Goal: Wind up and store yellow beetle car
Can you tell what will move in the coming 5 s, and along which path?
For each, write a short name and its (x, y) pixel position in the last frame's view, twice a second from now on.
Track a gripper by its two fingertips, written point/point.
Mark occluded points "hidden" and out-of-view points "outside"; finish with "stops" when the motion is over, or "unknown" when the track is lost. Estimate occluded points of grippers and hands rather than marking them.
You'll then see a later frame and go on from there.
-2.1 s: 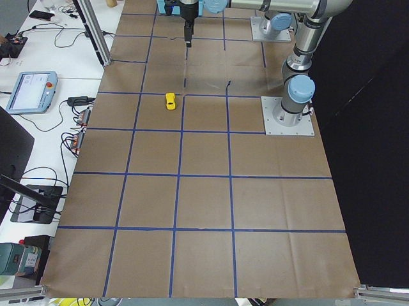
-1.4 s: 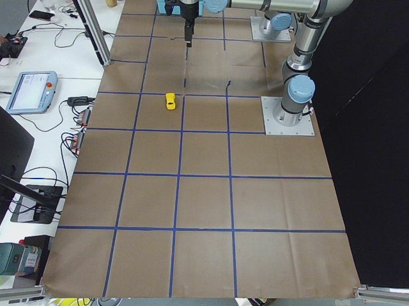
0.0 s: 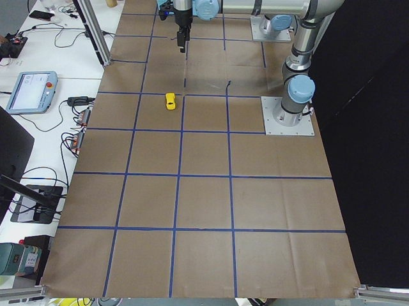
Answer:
robot's left gripper: (183, 52)/(187, 42) (171, 57)/(181, 48) (162, 68)/(176, 60) (158, 81)/(174, 76) (157, 92)/(173, 90) (160, 97)/(175, 96) (162, 99)/(177, 98) (165, 101)/(175, 100) (166, 100)/(172, 99) stops

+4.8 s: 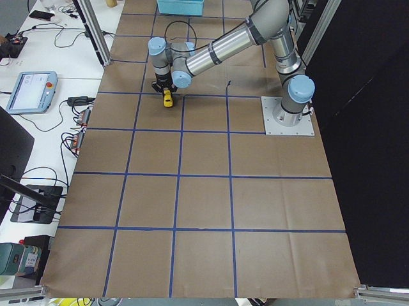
yellow toy beetle car: (167, 98) (167, 100) (167, 103) (166, 105) (166, 106) (166, 104) (167, 102) (167, 100) (168, 81) (169, 63) (169, 62)
robot's left gripper: (165, 98)/(172, 97) (165, 100)/(172, 99) (164, 101)/(171, 101) (163, 105)/(170, 105) (163, 105)/(170, 105) (163, 108)/(170, 107) (163, 108)/(170, 108) (157, 100)/(173, 99) (162, 76)/(177, 70) (170, 62)/(178, 52) (179, 55)/(181, 43)

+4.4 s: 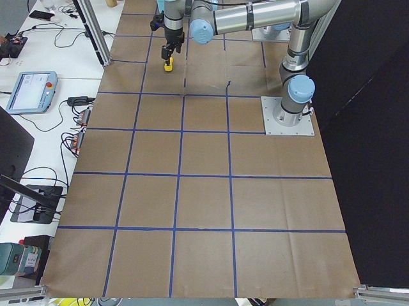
yellow toy beetle car: (169, 64) (169, 62) (169, 61) (169, 59) (169, 59) (169, 59) (169, 59) (169, 59) (169, 59) (169, 56) (168, 41)
robot's left gripper: (168, 64)/(178, 54) (178, 56)/(180, 44) (180, 54)/(182, 42) (181, 52)/(183, 40) (190, 52)/(192, 39) stops
robot's right gripper: (197, 1)/outside outside outside (202, 1)/outside (196, 14)/(181, 11) (185, 32)/(170, 29) (181, 49)/(166, 48) (178, 59)/(164, 58) (177, 62)/(163, 61) (175, 64)/(164, 63) (173, 57)/(166, 57)

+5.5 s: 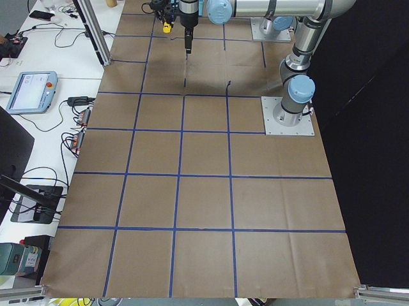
yellow toy beetle car: (167, 25) (167, 11) (166, 1) hidden hidden hidden hidden hidden hidden hidden hidden
robot's right gripper: (172, 30)/(165, 29) (171, 11)/(165, 10) (172, 2)/outside outside outside outside outside (181, 4)/(182, 0) (180, 7)/(181, 2) (177, 0)/outside outside

